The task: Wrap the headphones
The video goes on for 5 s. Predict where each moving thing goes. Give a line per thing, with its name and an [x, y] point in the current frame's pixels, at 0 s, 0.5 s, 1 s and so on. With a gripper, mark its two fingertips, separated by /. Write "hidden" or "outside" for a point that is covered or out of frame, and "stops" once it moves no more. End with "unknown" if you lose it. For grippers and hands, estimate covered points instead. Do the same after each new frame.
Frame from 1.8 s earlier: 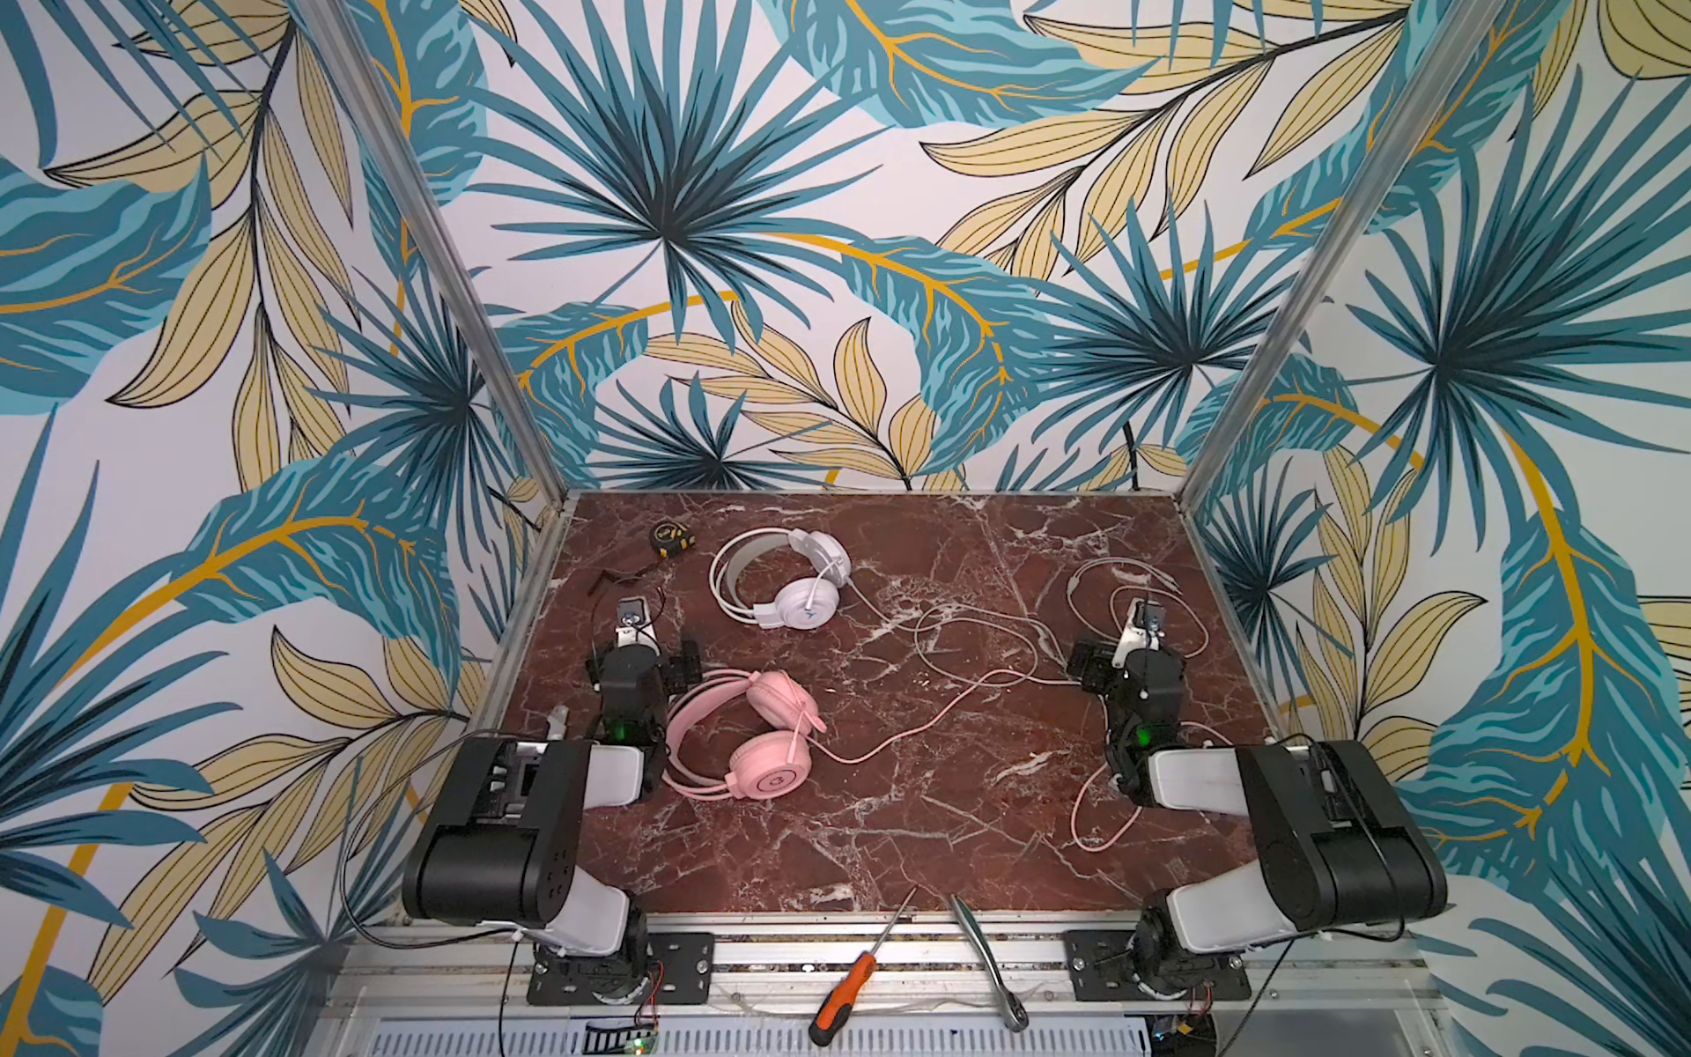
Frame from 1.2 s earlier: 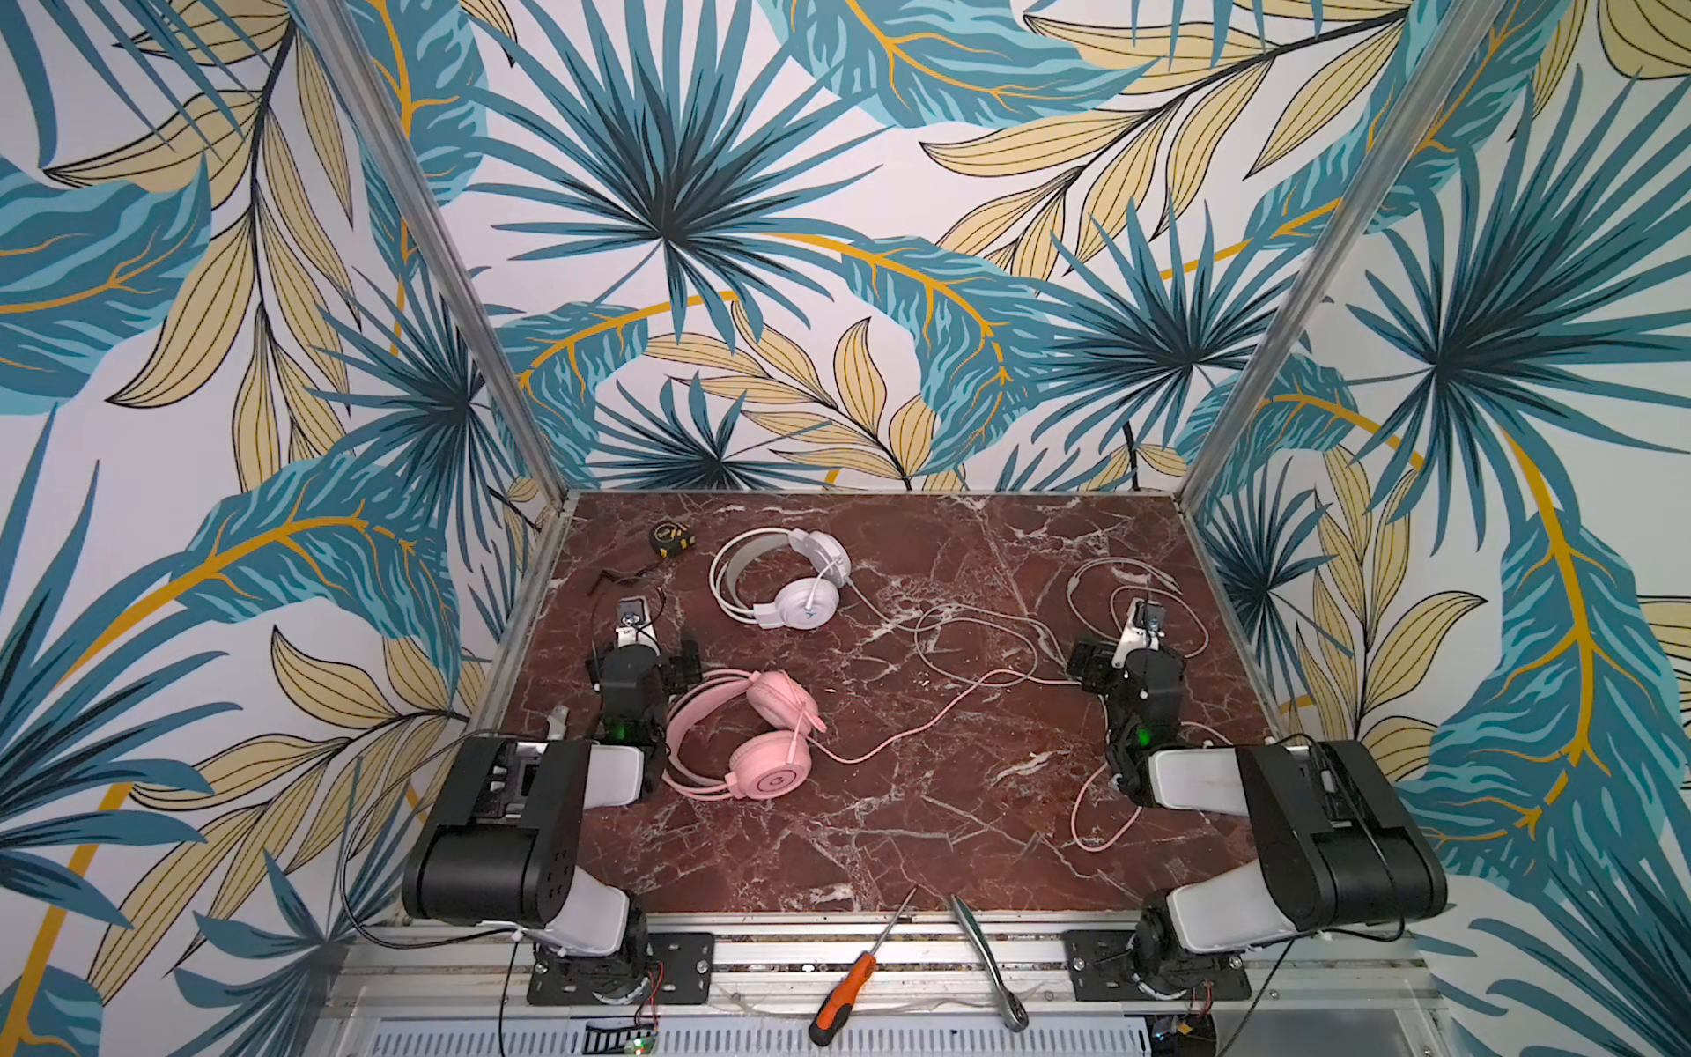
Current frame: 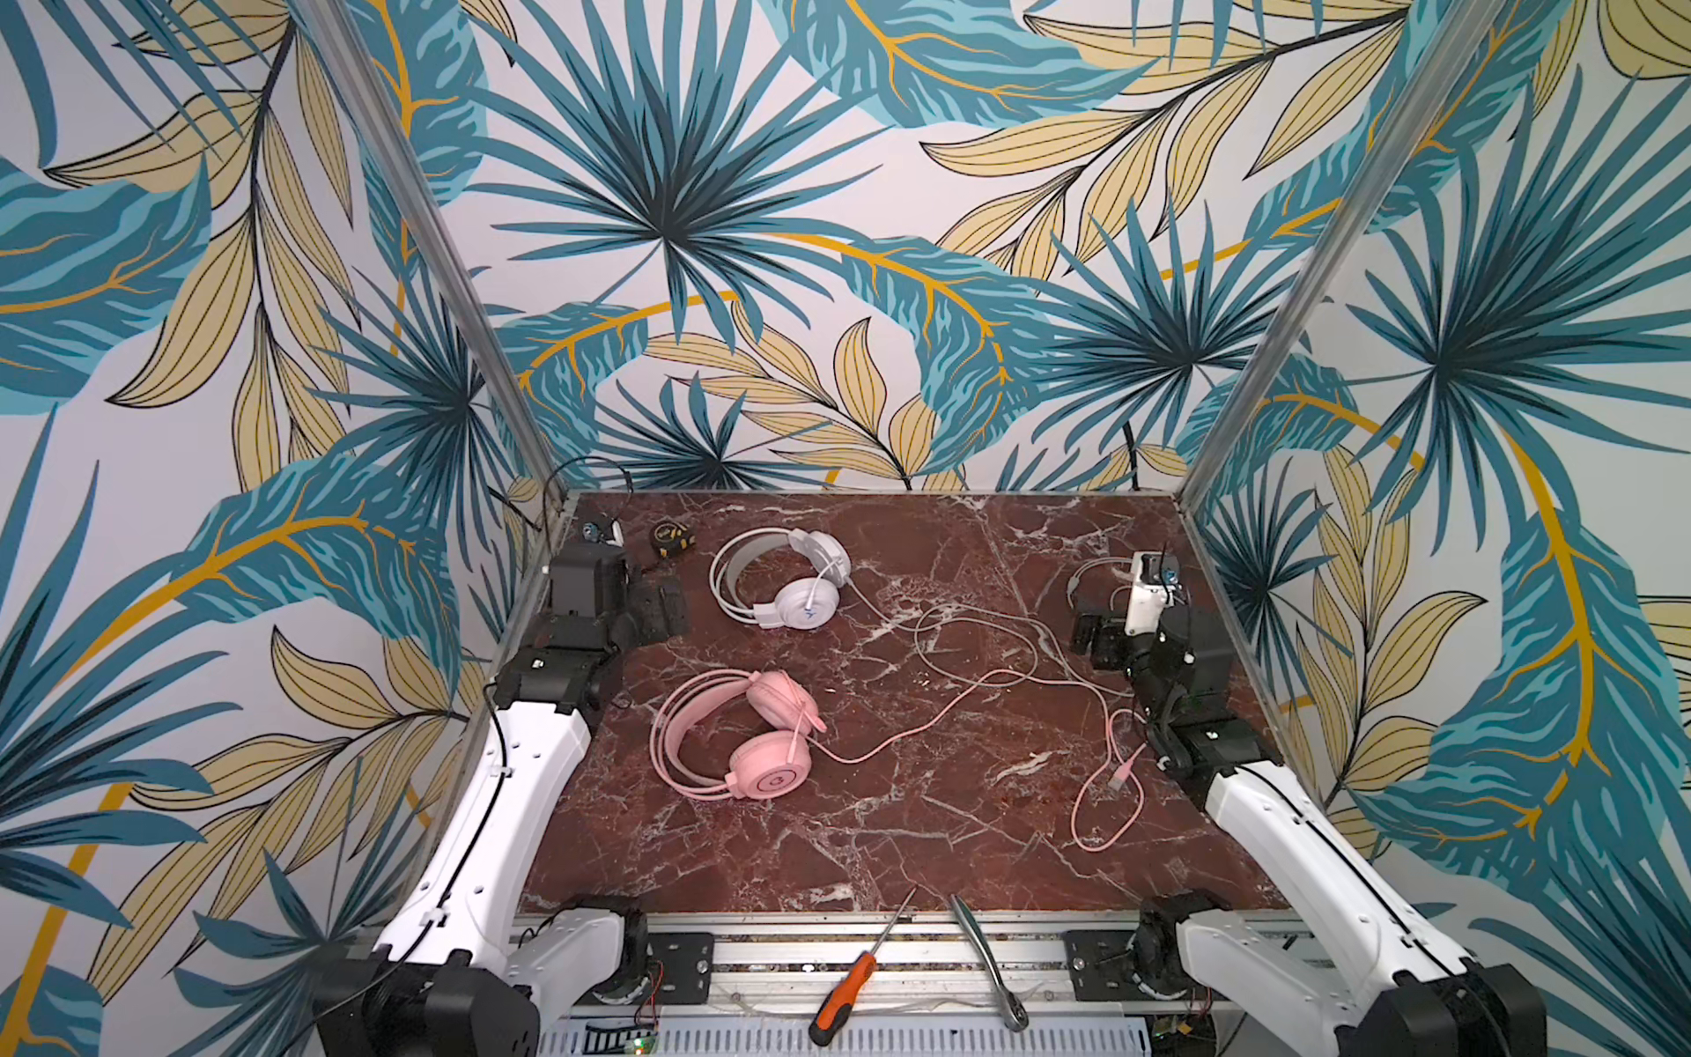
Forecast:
pink headphones with cable: [743, 735] [743, 735] [743, 735] [743, 735] [743, 735] [743, 735] [743, 735] [745, 732] [760, 715] [777, 686] [792, 660]
left gripper: [600, 626]/[682, 618] [630, 698]/[700, 680] [645, 736]/[702, 716] [646, 741]/[695, 726] [648, 746]/[694, 733] [650, 751]/[690, 738] [652, 754]/[681, 743] [657, 751]/[675, 741] [666, 728]/[684, 720] [686, 699]/[701, 688] [702, 675]/[715, 662]
right gripper: [1075, 637]/[1155, 645] [1045, 655]/[1117, 666] [1021, 666]/[1087, 679] [1007, 667]/[1071, 681] [1003, 666]/[1066, 679] [1001, 667]/[1063, 681] [998, 674]/[1053, 691] [991, 681]/[1039, 702] [974, 692]/[1014, 721] [930, 710]/[966, 739] [892, 719]/[927, 749]

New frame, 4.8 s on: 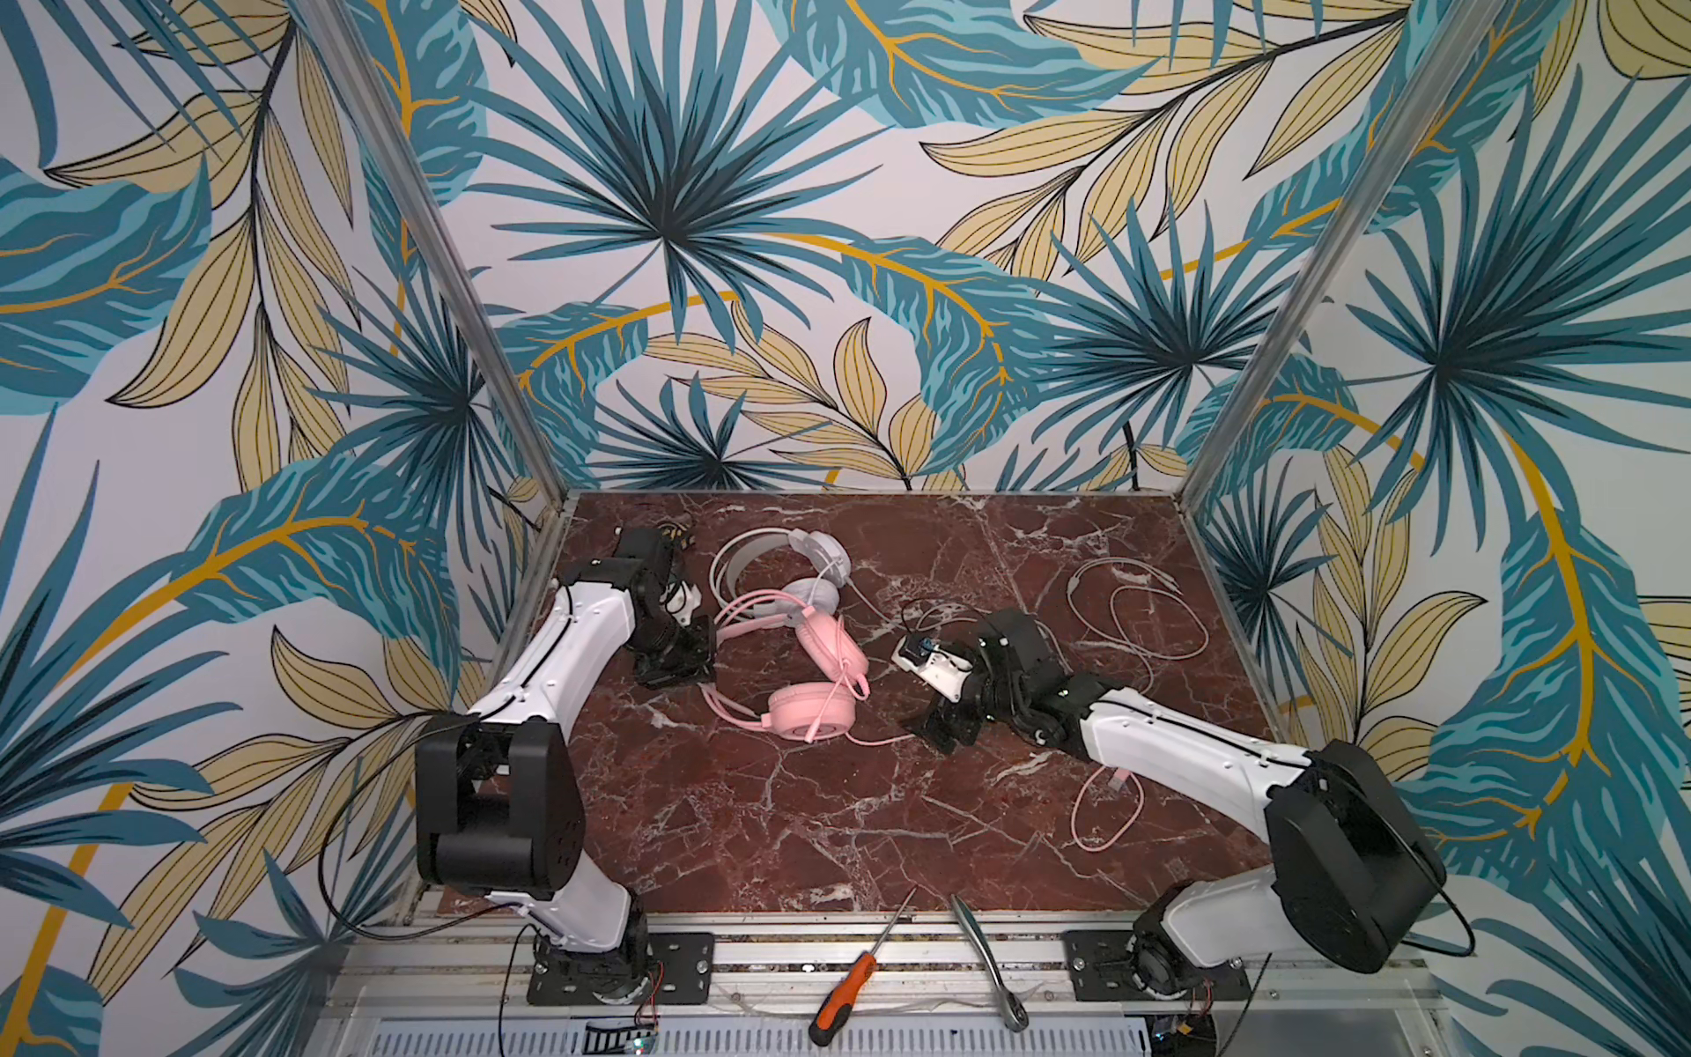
pink headphones with cable: [787, 669] [798, 647] [802, 635] [803, 627] [803, 626] [803, 626] [803, 625] [801, 620] [797, 613] stops
left gripper: [698, 682]/[711, 669] [708, 666]/[721, 653] [714, 656]/[727, 643] [716, 651]/[729, 638] [716, 650]/[729, 637] [716, 650]/[729, 637] [716, 649]/[729, 636] [712, 646]/[725, 633] [705, 643]/[719, 630] stops
right gripper: [904, 721]/[938, 750] [875, 716]/[912, 748] [870, 715]/[904, 747] [872, 715]/[903, 745] [878, 708]/[906, 738] [880, 698]/[905, 727] [873, 691]/[899, 717] [876, 703]/[908, 731] [882, 720]/[920, 753] [888, 728]/[928, 763] [894, 727]/[934, 765]

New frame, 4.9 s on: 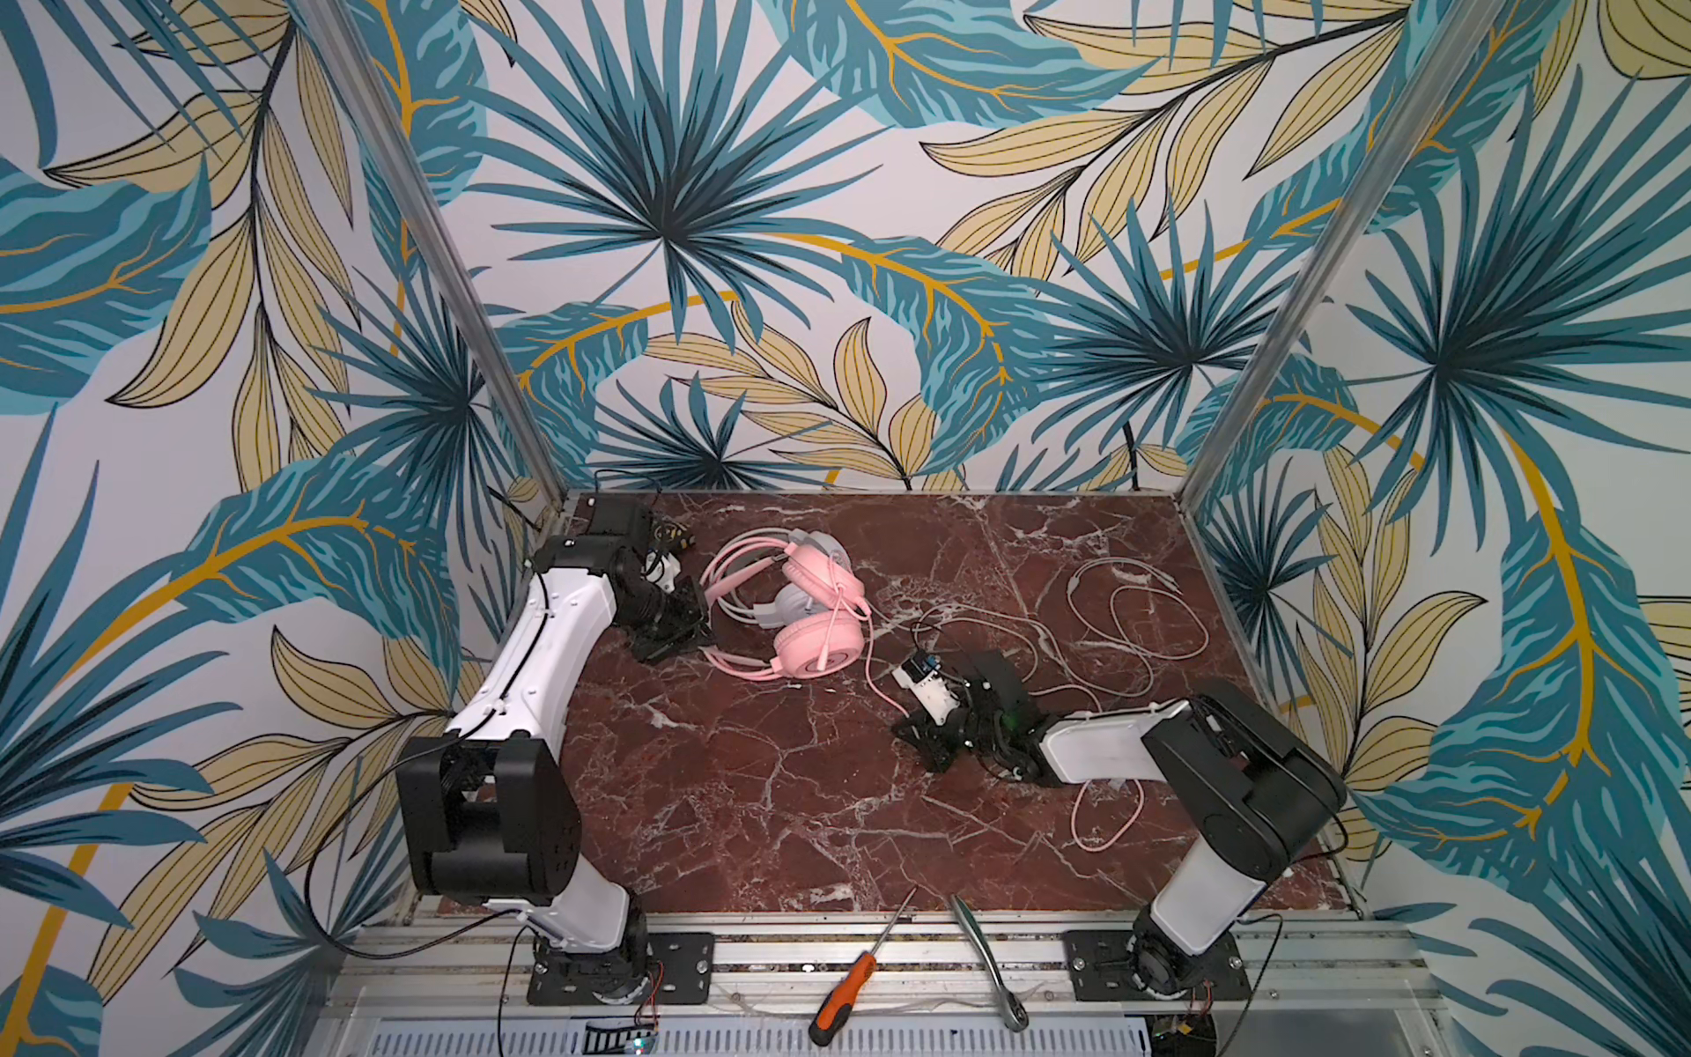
pink headphones with cable: [790, 605] [785, 600] [789, 589] [792, 603] [795, 634] [818, 650] [825, 634] [828, 611] [819, 599] [811, 588] [802, 571]
left gripper: [700, 639]/[713, 626] [700, 637]/[713, 624] [706, 629]/[719, 616] [710, 640]/[723, 627] [713, 663]/[727, 650] [735, 664]/[748, 651] [747, 655]/[760, 642] [754, 641]/[768, 627] [748, 633]/[761, 620] [741, 626]/[754, 612] [732, 611]/[746, 598]
right gripper: [893, 729]/[933, 766] [896, 719]/[941, 761] [890, 711]/[927, 753] [904, 687]/[940, 726] [930, 653]/[970, 684] [912, 618]/[942, 647] [900, 631]/[923, 659] [898, 650]/[914, 674] [896, 666]/[914, 688] [894, 681]/[914, 702] [895, 696]/[916, 714]

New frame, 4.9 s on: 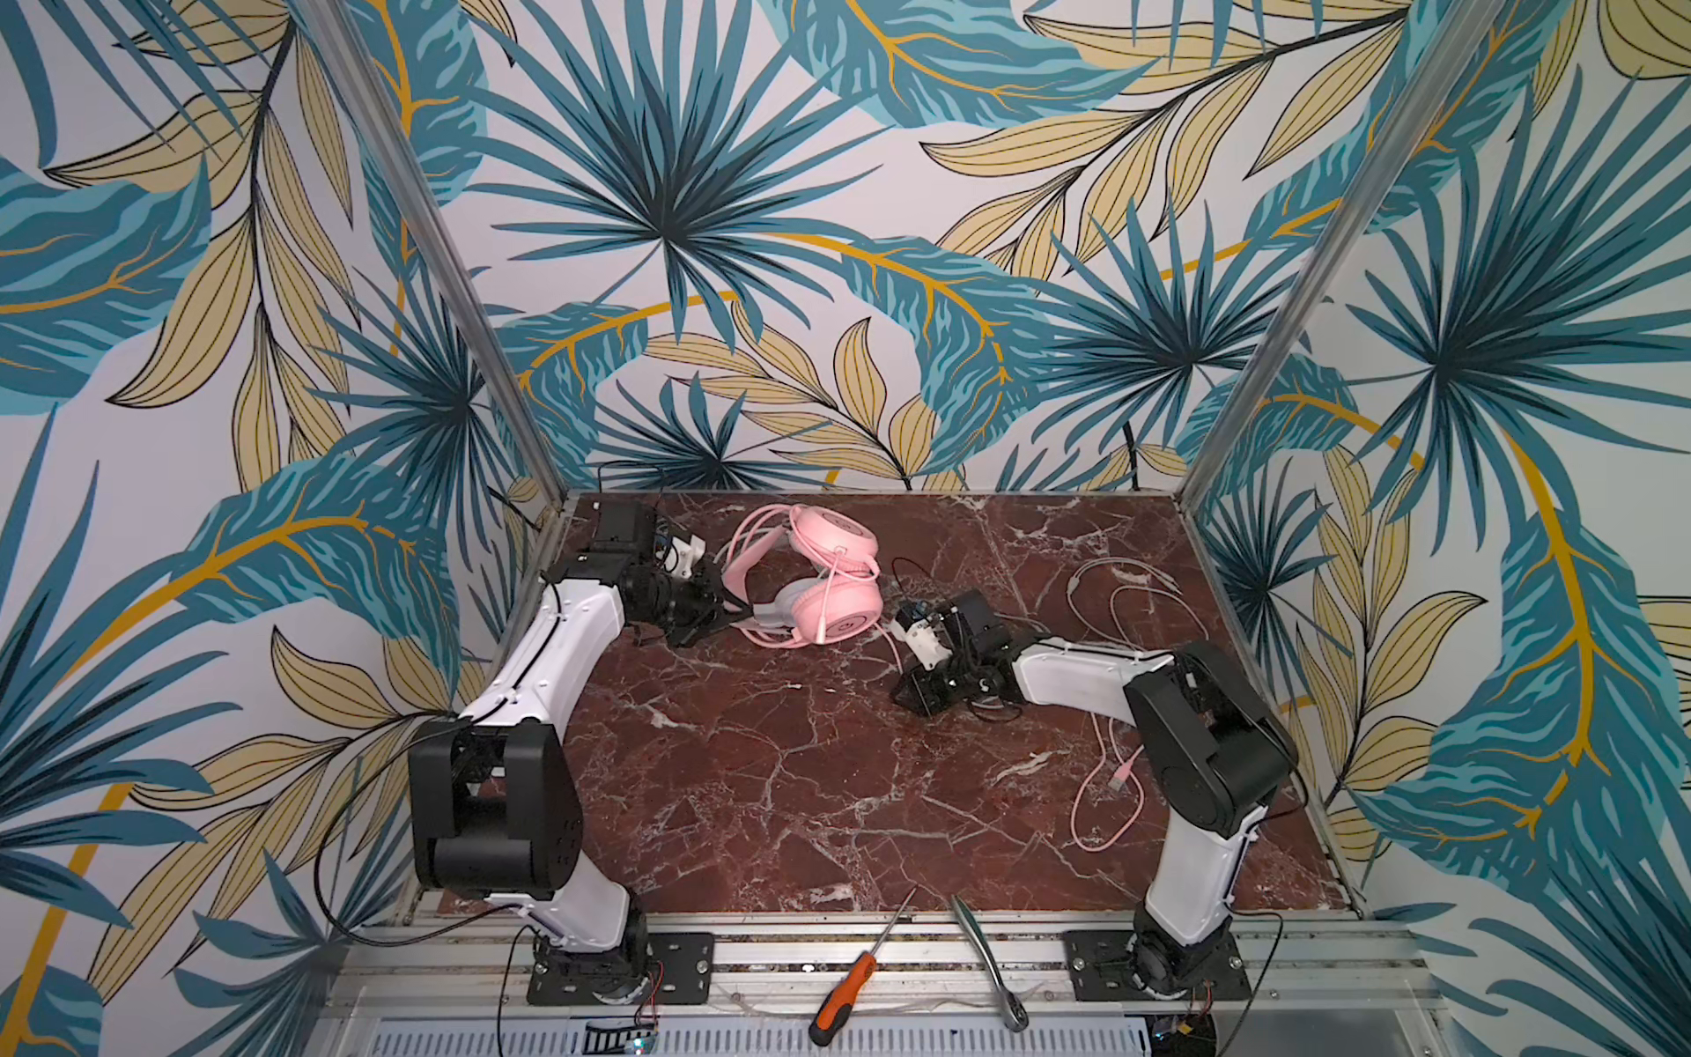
pink headphones with cable: [803, 576] [798, 558] [795, 553] [794, 541] [794, 531] [804, 532] [823, 542] [846, 578] [852, 606] [858, 623] [863, 640]
left gripper: [735, 616]/[748, 602] [727, 597]/[740, 584] [724, 592]/[737, 579] [724, 585]/[734, 570] [726, 579]/[734, 563] [741, 579]/[748, 563] [752, 578]/[760, 562] [769, 598]/[783, 585] [775, 611]/[788, 599] [777, 621]/[791, 611] [779, 631]/[794, 623]
right gripper: [893, 692]/[914, 711] [901, 706]/[922, 724] [926, 693]/[944, 719] [929, 706]/[954, 734] [925, 718]/[958, 747] [892, 708]/[932, 738] [880, 673]/[922, 704] [881, 658]/[928, 686] [892, 650]/[931, 668] [889, 634]/[925, 649] [886, 617]/[918, 631]

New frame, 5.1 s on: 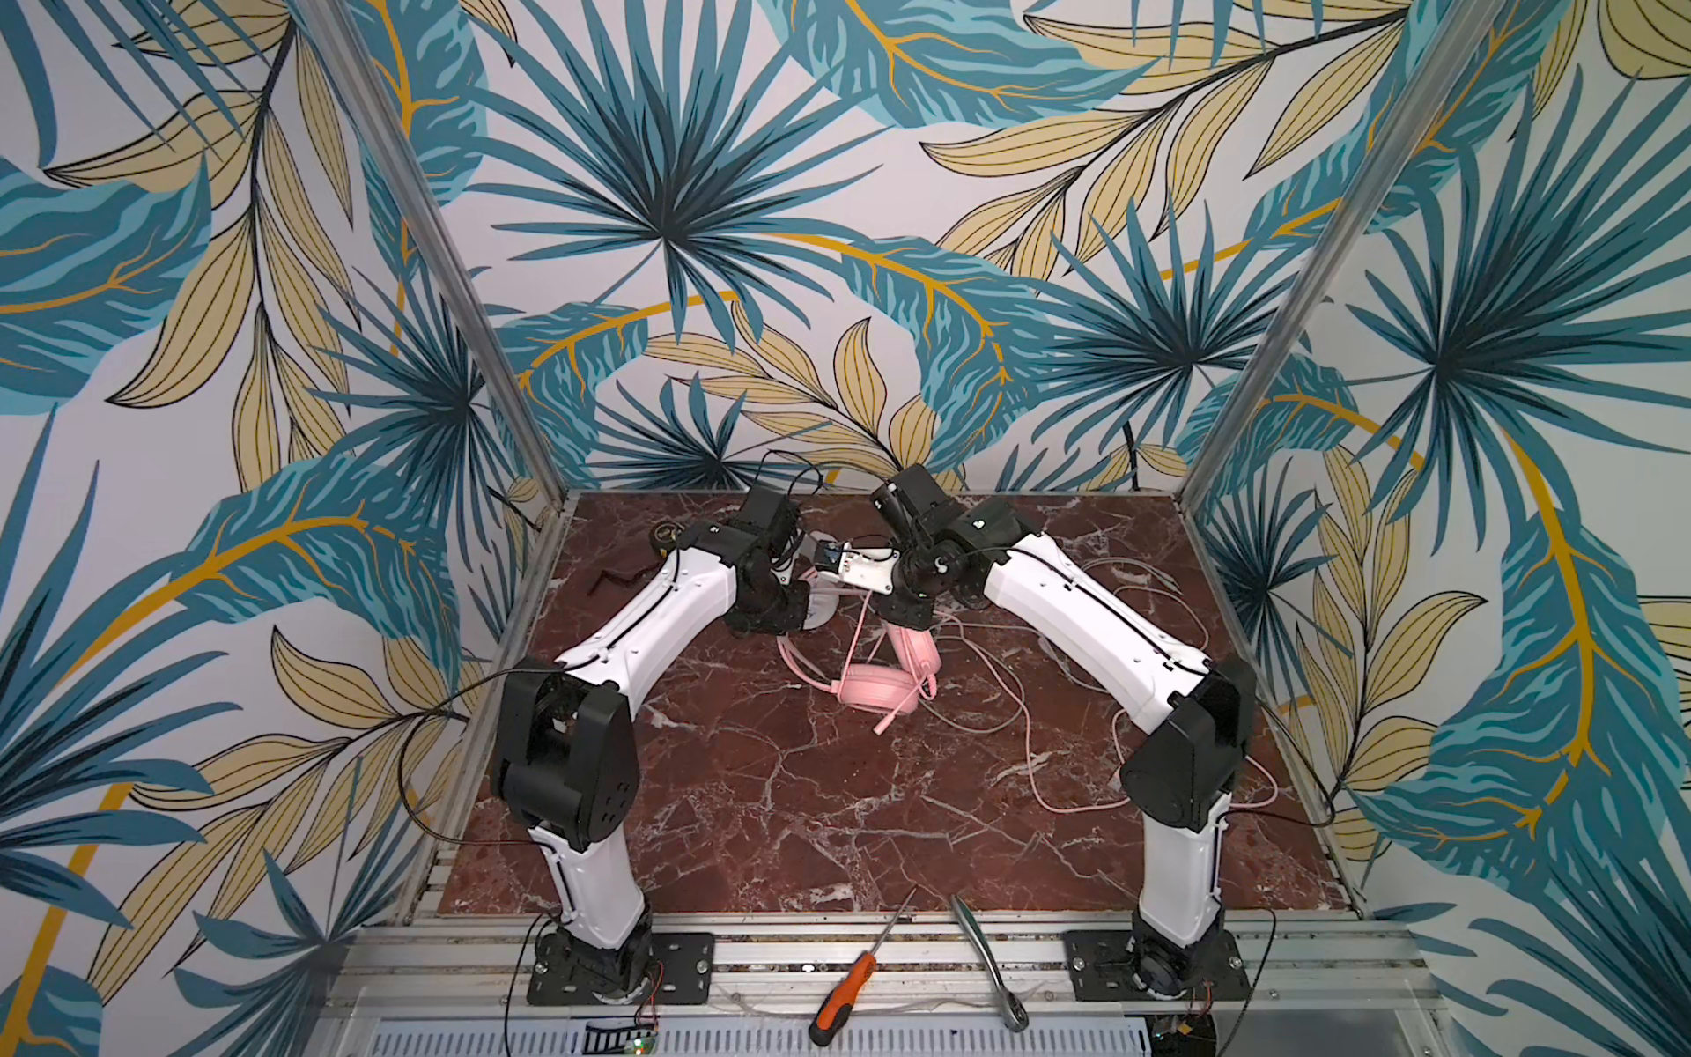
pink headphones with cable: [864, 645] [855, 660] [849, 665] [845, 664] [843, 663] [844, 661] [848, 655] [849, 639] [848, 612] [849, 585] [843, 560]
left gripper: [779, 634]/[795, 626] [772, 646]/[788, 639] [766, 649]/[782, 644] [762, 648]/[778, 643] [758, 647]/[774, 642] [759, 647]/[775, 642] [762, 646]/[778, 640] [763, 640]/[778, 632] [765, 629]/[779, 617] [772, 616]/[784, 601] [769, 602]/[779, 587]
right gripper: [885, 613]/[917, 626] [894, 600]/[923, 617] [914, 614]/[939, 633] [941, 646]/[962, 666] [962, 675]/[981, 695] [964, 687]/[983, 705] [964, 691]/[983, 709] [965, 692]/[984, 712] [965, 695]/[984, 717] [954, 705]/[972, 729] [941, 713]/[959, 737]

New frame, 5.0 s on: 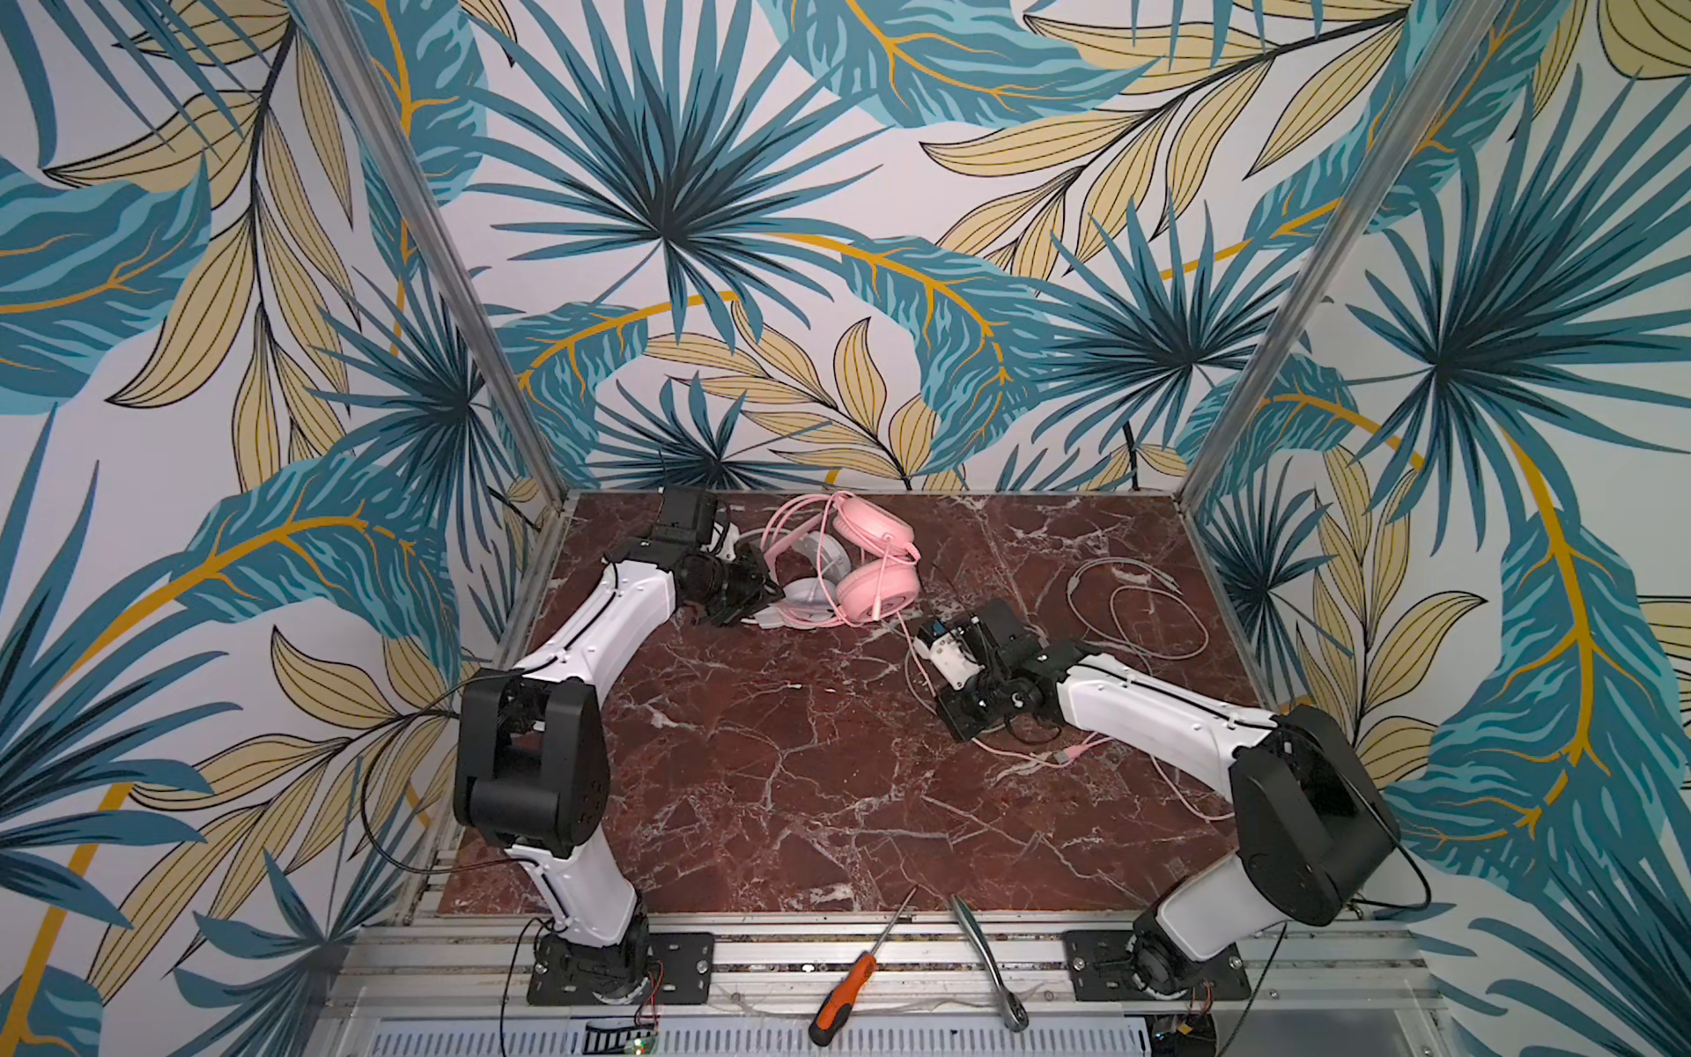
pink headphones with cable: [843, 560] [832, 555] [827, 552] [823, 561] [830, 582] [840, 597] [851, 610] [856, 618] [860, 626] stops
left gripper: [769, 602]/[779, 587] [758, 600]/[769, 584] [753, 597]/[764, 581] [749, 602]/[759, 586] [754, 611]/[767, 597] [761, 621]/[774, 608] [769, 629]/[785, 618] [774, 632]/[790, 621] [779, 634]/[794, 625] stops
right gripper: [941, 713]/[959, 737] [917, 716]/[938, 745] [901, 724]/[930, 756] [879, 713]/[917, 743] [868, 692]/[914, 717] [872, 684]/[919, 703] [880, 687]/[925, 700] [880, 674]/[925, 684] [878, 661]/[923, 670] [879, 649]/[923, 657] [883, 645]/[927, 653]

